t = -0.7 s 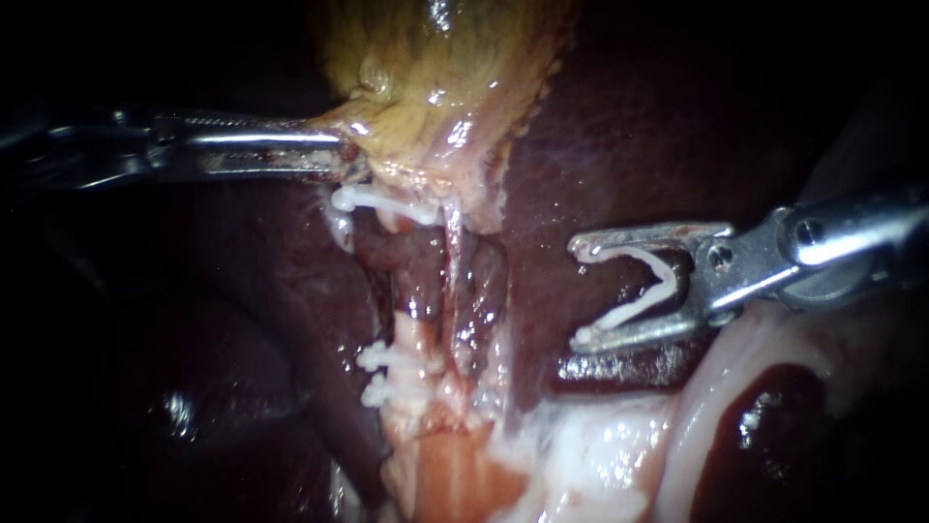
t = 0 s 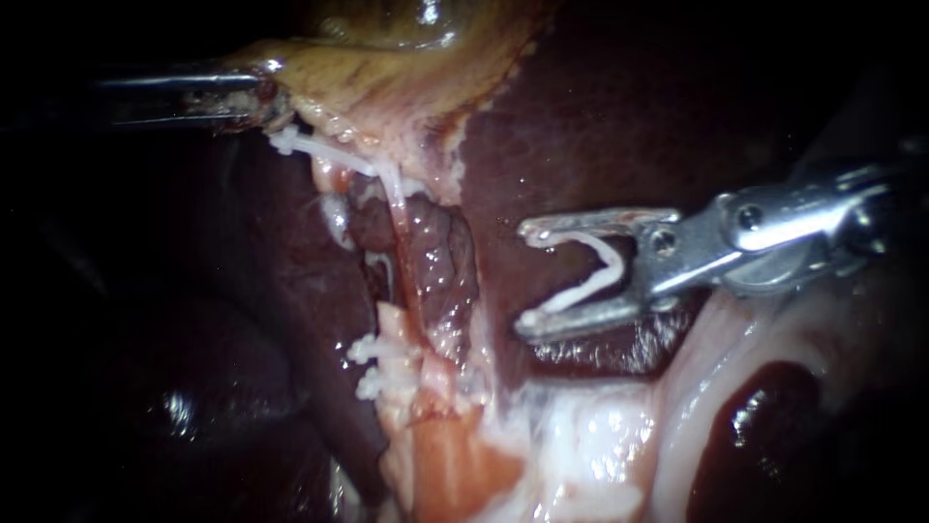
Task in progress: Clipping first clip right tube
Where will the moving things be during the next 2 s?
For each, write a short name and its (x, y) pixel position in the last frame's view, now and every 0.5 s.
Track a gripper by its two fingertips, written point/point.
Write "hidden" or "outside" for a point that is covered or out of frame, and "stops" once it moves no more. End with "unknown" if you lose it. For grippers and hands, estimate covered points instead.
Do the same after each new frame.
white surgical clip: (575, 278) (504, 359) (434, 440) (435, 425) (436, 408)
thin pink artery: (408, 273) (407, 285) (406, 298) (414, 295) (425, 291)
right gripper: (520, 228)/(518, 328) (439, 320)/(451, 412) (359, 411)/(385, 495) (368, 412)/(384, 469) (377, 415)/(383, 436)

